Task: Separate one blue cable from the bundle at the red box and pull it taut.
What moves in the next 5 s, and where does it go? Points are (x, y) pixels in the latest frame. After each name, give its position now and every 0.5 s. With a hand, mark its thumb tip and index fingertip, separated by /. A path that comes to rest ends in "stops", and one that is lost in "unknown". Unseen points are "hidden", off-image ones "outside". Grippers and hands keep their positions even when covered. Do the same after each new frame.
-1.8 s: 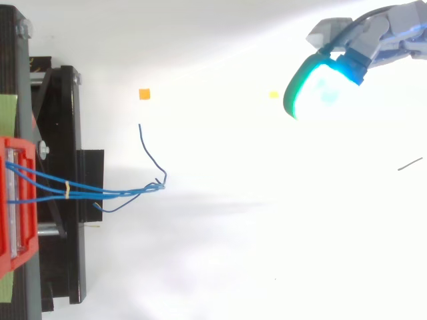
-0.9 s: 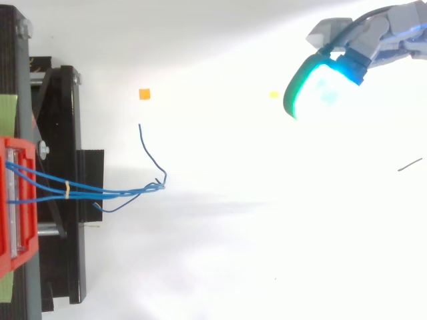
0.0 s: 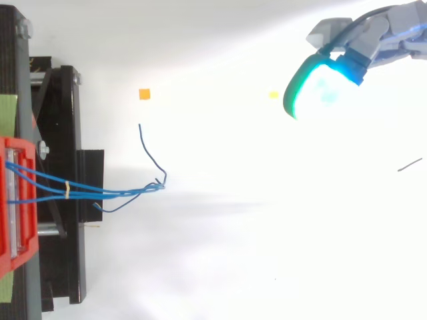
robot hand: (426, 207)/(300, 113) (426, 207)/(300, 113) (426, 207)/(300, 113) (426, 207)/(299, 113) (406, 208)/(279, 118) (349, 210)/(229, 130) (267, 214)/(181, 141) (210, 216)/(143, 157) (152, 217)/(105, 173) (132, 226)/(88, 201) (122, 227)/(81, 211)

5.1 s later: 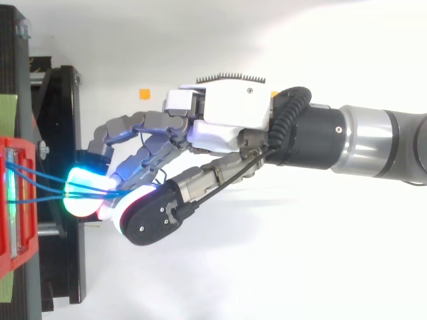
blue cable: (99, 189) (98, 191) (98, 189) (98, 183) (99, 177) (102, 180) (106, 186) (110, 191) (112, 198) (120, 204) (119, 195)
blue cable: (93, 194) (93, 197) (94, 202) (94, 209) (95, 215) (97, 218) (100, 220) (102, 222) (104, 225) (108, 227) (109, 223)
blue cable with yellow tape: (89, 197) (89, 200) (91, 205) (92, 211) (94, 217) (98, 220) (102, 223) (106, 225) (108, 229) (114, 228) (113, 216)
robot hand: (120, 227)/(80, 211) (119, 242)/(82, 224) (118, 244)/(84, 226) (117, 237)/(85, 222) (116, 229)/(86, 217) (114, 234)/(86, 221) (112, 242)/(85, 227) (109, 249)/(84, 233) (112, 260)/(84, 238) (112, 268)/(83, 245) (106, 269)/(80, 248)

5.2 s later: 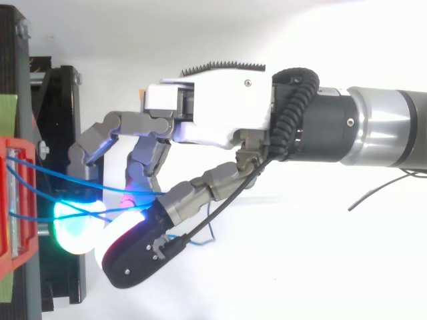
blue cable: (117, 190) (116, 187) (116, 179) (116, 173) (116, 172) (117, 177) (116, 187) (116, 191) (116, 194) stops
blue cable: (109, 221) (110, 213) (108, 205) (105, 204) (104, 209) (99, 225) (90, 260) (86, 269) (84, 272) (81, 274) (79, 276)
blue cable with yellow tape: (112, 211) (111, 206) (108, 199) (107, 195) (107, 194) (107, 199) (107, 206) (107, 210) (107, 213) stops
robot hand: (103, 268)/(79, 249) (97, 251)/(80, 243) (94, 234)/(84, 233) (95, 229)/(88, 226) (95, 226)/(91, 224) (116, 248)/(94, 229) (102, 237)/(95, 236) (92, 231)/(96, 240) (87, 228)/(98, 243) (96, 243)/(98, 243) (104, 258)/(97, 244)

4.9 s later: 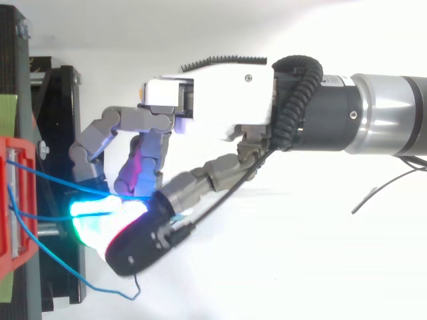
blue cable: (117, 195) (118, 195) (118, 196) (118, 194) (121, 196) (120, 199) (120, 202) (119, 204) (119, 203) (120, 198) (118, 186)
blue cable: (79, 276) (81, 275) (80, 277) (81, 274) (82, 275) (81, 281) (77, 285) (72, 297) stops
blue cable with yellow tape: (107, 213) (108, 216) (108, 217) (107, 218) (108, 231) (109, 236) (108, 241) (105, 253) (104, 251) (102, 250) (100, 249)
robot hand: (105, 258)/(97, 243) (100, 256)/(97, 244) (113, 266)/(97, 244) (93, 245)/(99, 243) (105, 261)/(100, 243) (96, 251)/(103, 247) (109, 269)/(104, 248) (120, 280)/(101, 249) (122, 273)/(109, 249) (145, 279)/(123, 247) (145, 283)/(119, 246)

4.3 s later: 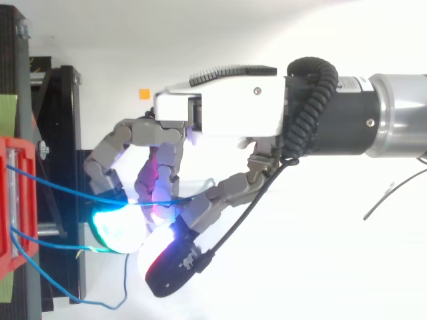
blue cable: (120, 203) (119, 191) (117, 179) (116, 167) (119, 174) (123, 176) (127, 159) (130, 147) (132, 135) (135, 126) (134, 134)
blue cable with yellow tape: (103, 250) (101, 249) (98, 249) (96, 248) (97, 256) (96, 244) (95, 239) stops
robot hand: (145, 278)/(124, 248) (145, 282)/(120, 246) (145, 285)/(117, 244) (145, 289)/(113, 243) (150, 299)/(105, 250) (142, 286)/(120, 234) (135, 217)/(129, 205) (130, 187)/(121, 182) (124, 156)/(113, 159) (120, 134)/(107, 144) (117, 147)/(109, 159)

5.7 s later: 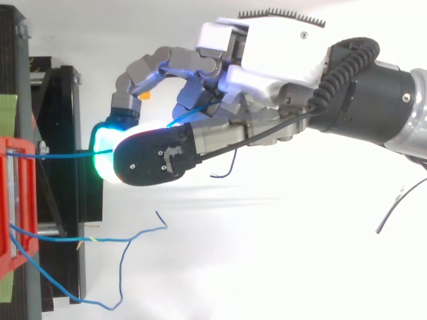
blue cable: (132, 145) (131, 146) (132, 144) (130, 146) (133, 156) (132, 168) (129, 171) (127, 176) (125, 189) (123, 191) (123, 192)
robot hand: (114, 166)/(112, 179) (117, 143)/(116, 180) (117, 163)/(116, 179) (112, 129)/(116, 180) (115, 163)/(115, 177) (121, 179)/(111, 177) (121, 188)/(108, 182) (120, 194)/(108, 187) (124, 203)/(115, 197) (125, 204)/(116, 199) (127, 201)/(122, 200)

